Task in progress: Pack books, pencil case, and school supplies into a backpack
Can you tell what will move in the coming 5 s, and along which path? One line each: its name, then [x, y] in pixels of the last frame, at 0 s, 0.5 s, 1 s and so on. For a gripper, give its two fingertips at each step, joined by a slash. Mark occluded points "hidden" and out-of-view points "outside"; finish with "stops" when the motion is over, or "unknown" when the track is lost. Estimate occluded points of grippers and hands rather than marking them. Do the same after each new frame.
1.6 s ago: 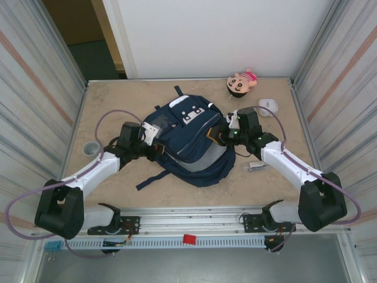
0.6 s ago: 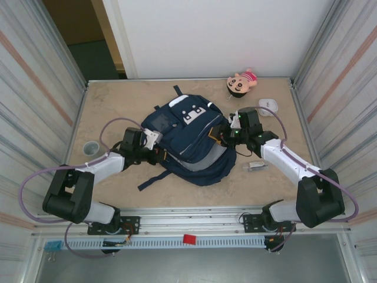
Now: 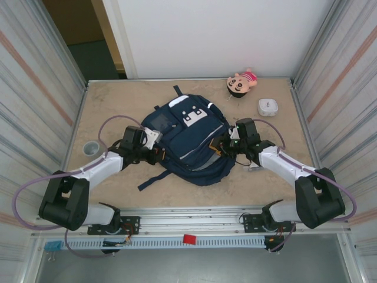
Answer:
navy blue backpack: [190, 139] [189, 139] [189, 139] [187, 140] [178, 143] [178, 143] [178, 143] [177, 145] stops
robot's left gripper: [163, 152]/[164, 153] [163, 153]/[164, 153] [164, 154]/[165, 154] [178, 164]/[178, 165] [192, 165]/[196, 176] [181, 152]/[182, 170] [180, 159]/[179, 173] [182, 162]/[182, 163] [181, 161]/[181, 162] [181, 160]/[181, 161] [179, 158]/[179, 159]
robot's right gripper: [210, 144]/[212, 147] [220, 145]/[228, 152] [204, 151]/[207, 153] [202, 149]/[203, 150] [202, 142]/[206, 145] [213, 142]/[220, 146] [215, 148]/[222, 152] [208, 156]/[216, 158] [197, 164]/[206, 163] [198, 161]/[200, 161] [211, 155]/[213, 155]

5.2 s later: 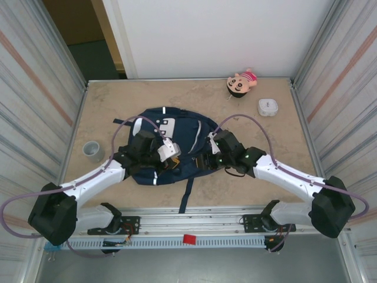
navy blue backpack: [175, 146] [176, 147] [175, 147] [174, 148] [172, 149] [171, 144] [170, 140] [170, 140] [168, 142] [167, 145] [170, 146]
robot's left gripper: [179, 159]/[179, 160] [181, 159]/[181, 160] [180, 157]/[181, 157] [169, 149]/[179, 157] [148, 169]/[162, 163] [139, 150]/[152, 141] [153, 160]/[162, 150] [164, 160]/[166, 156] [150, 159]/[150, 158] [152, 167]/[160, 158] [165, 169]/[169, 164]
robot's right gripper: [198, 160]/[207, 158] [192, 159]/[198, 157] [210, 151]/[210, 151] [212, 156]/[212, 156] [203, 168]/[204, 168] [186, 175]/[187, 175] [175, 172]/[176, 172] [176, 173]/[176, 173] [195, 161]/[196, 161] [195, 166]/[196, 165] [196, 166]/[196, 166]

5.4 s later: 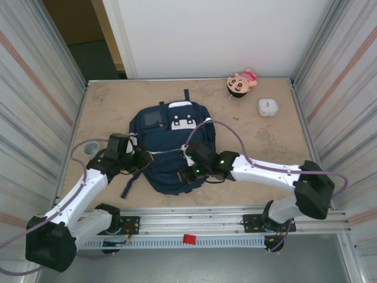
robot's left gripper: [150, 159]/[151, 158] [141, 162]/[147, 154] [153, 166]/[155, 164] [145, 160]/[146, 159] [135, 155]/[147, 150] [153, 146]/[163, 162] [174, 151]/[176, 171] [177, 149]/[179, 170] [178, 159]/[179, 165] [175, 157]/[176, 159] [174, 158]/[175, 159]
robot's right gripper: [180, 174]/[181, 174] [165, 173]/[166, 173] [165, 174]/[166, 174] [192, 159]/[192, 159] [192, 159]/[192, 159] [198, 157]/[206, 156] [207, 149]/[213, 151] [208, 145]/[214, 147] [208, 145]/[215, 148] [194, 158]/[201, 159] [188, 157]/[193, 157]

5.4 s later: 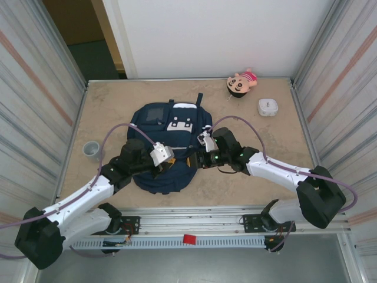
robot's left gripper: [174, 156]/[174, 158] [173, 156]/[174, 157] [174, 160]/[174, 161] [172, 153]/[177, 169] [159, 154]/[162, 173] [163, 157]/[164, 168] [167, 152]/[168, 155] [161, 158]/[163, 176] [165, 154]/[166, 170] [167, 160]/[167, 160] [167, 160]/[167, 160]
robot's right gripper: [187, 161]/[192, 160] [200, 152]/[200, 152] [207, 142]/[207, 142] [208, 135]/[214, 137] [215, 138]/[223, 139] [213, 140]/[222, 141] [215, 139]/[227, 140] [211, 143]/[223, 144] [210, 144]/[222, 144] [203, 147]/[213, 147] [193, 146]/[201, 146]

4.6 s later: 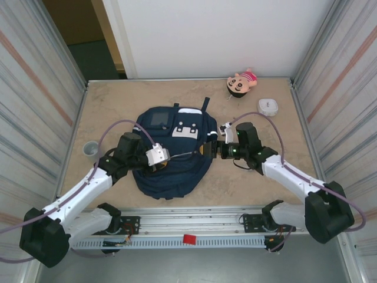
robot's left gripper: [166, 159]/[166, 160] [167, 160]/[167, 160] [166, 159]/[166, 160] [166, 159]/[166, 160] [166, 159]/[166, 159] [164, 156]/[164, 157] [168, 155]/[168, 155] [174, 156]/[174, 156] [178, 154]/[178, 154] [178, 155]/[178, 156] [177, 151]/[182, 161]
robot's right gripper: [201, 148]/[211, 148] [191, 146]/[199, 146] [191, 151]/[195, 151] [193, 153]/[195, 153] [194, 157]/[195, 157] [189, 159]/[189, 159] [186, 161]/[186, 161] [186, 159]/[187, 159] [183, 152]/[190, 154] [190, 142]/[195, 146] [193, 143]/[194, 144]

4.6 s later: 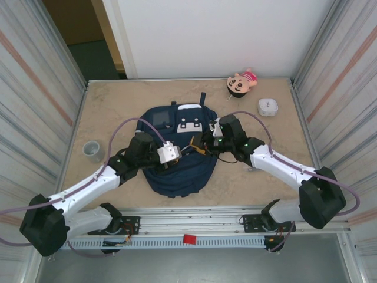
navy blue backpack: [177, 149] [178, 149] [178, 148] [177, 147] [177, 146] [180, 147] [181, 147] [184, 146] [185, 148] stops
robot's left gripper: [178, 155]/[178, 156] [175, 153]/[181, 161] [170, 162]/[178, 165] [177, 163]/[185, 166] [186, 158]/[187, 159] [176, 159]/[177, 159] [174, 163]/[174, 163] [172, 160]/[172, 160] [153, 155]/[154, 155] [147, 145]/[161, 152] [153, 138]/[168, 149]
robot's right gripper: [191, 142]/[194, 145] [193, 143]/[194, 144] [191, 144]/[192, 145] [189, 144]/[190, 145] [189, 143]/[189, 144] [196, 140]/[197, 140] [188, 138]/[192, 144] [188, 142]/[189, 143] [194, 138]/[195, 139] [194, 136]/[197, 140] [226, 141]/[236, 149]

